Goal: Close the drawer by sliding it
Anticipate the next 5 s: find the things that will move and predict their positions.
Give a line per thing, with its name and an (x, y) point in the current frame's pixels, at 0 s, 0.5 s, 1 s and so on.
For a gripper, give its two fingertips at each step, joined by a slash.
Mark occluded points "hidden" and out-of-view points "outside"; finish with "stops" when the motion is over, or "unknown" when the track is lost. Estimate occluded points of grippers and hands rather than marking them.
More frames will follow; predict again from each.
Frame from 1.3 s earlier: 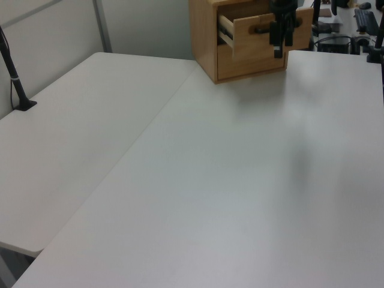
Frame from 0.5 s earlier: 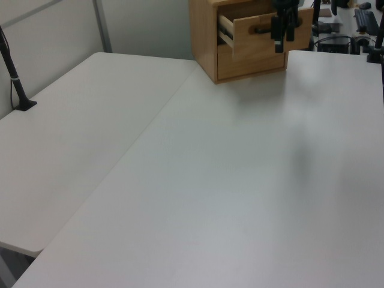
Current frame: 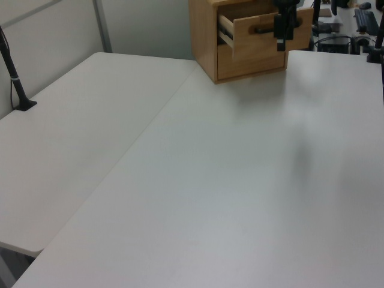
wooden drawer with black handle: (266, 31) (266, 31) (266, 31) (266, 31) (266, 31) (266, 31) (262, 28) (257, 24) (253, 22) stops
black robot gripper: (281, 50)/(289, 39) (283, 49)/(290, 38) (282, 49)/(291, 39) (279, 45)/(287, 40) (275, 38)/(278, 37) (271, 43)/(273, 42) (267, 38)/(270, 37) (264, 29)/(266, 29) (260, 26)/(262, 26) (260, 30)/(264, 28) (267, 36)/(274, 31)

